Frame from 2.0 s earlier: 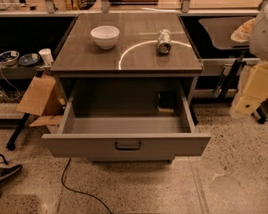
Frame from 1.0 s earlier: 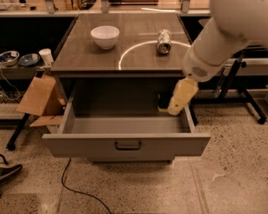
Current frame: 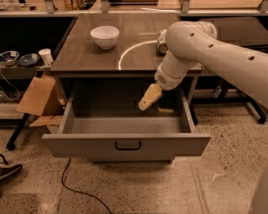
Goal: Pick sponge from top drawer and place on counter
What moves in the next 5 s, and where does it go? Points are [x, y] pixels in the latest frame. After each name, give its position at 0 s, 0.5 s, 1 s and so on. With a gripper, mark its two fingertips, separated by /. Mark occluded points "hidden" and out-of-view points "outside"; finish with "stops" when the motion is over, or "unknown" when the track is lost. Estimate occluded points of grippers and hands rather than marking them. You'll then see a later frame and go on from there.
robot gripper: [142, 108]/[165, 72] [141, 108]/[167, 73] [135, 107]/[165, 82] [130, 105]/[166, 93] [129, 105]/[167, 97] [132, 104]/[168, 98] [134, 102]/[170, 97] [140, 103]/[177, 101] [144, 104]/[180, 104] [143, 106]/[180, 106] [144, 108]/[177, 107]

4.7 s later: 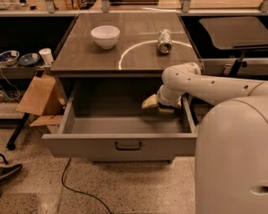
green and yellow sponge: [166, 102] [166, 102] [164, 102] [163, 102] [166, 103] [172, 103] [177, 103] [188, 102] [193, 90] [185, 72] [177, 49]
robot gripper: [143, 107]/[179, 107] [144, 109]/[176, 108] [149, 110]/[172, 109] [154, 110]/[170, 109] [160, 111]/[172, 108] [167, 113]/[177, 106] [174, 115]/[181, 105] [185, 115]/[190, 103] [189, 106]/[194, 93] [180, 87]/[185, 75] [171, 66]/[177, 53]

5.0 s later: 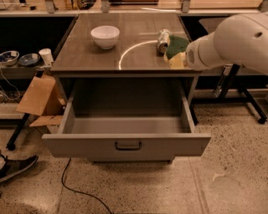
green and yellow sponge: [177, 49] [171, 29] [163, 20] [157, 15] [152, 15] [146, 15] [138, 15] [131, 18] [128, 23] hidden hidden
robot gripper: [171, 66]/[177, 53] [166, 45]/[173, 34] [159, 33]/[168, 26] [153, 27]/[163, 22] [148, 27]/[158, 23] [142, 26]/[153, 23] [134, 25]/[144, 23] [126, 27]/[137, 25] [121, 32]/[133, 31] [124, 33]/[135, 31] [129, 32]/[141, 31]

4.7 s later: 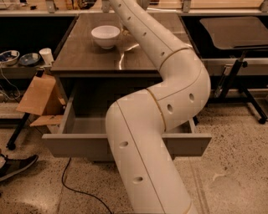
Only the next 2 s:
robot gripper: [125, 33]/[137, 31] [131, 31]/[143, 30] [137, 30]/[148, 29] [136, 30]/[155, 29] [121, 32]/[164, 28]

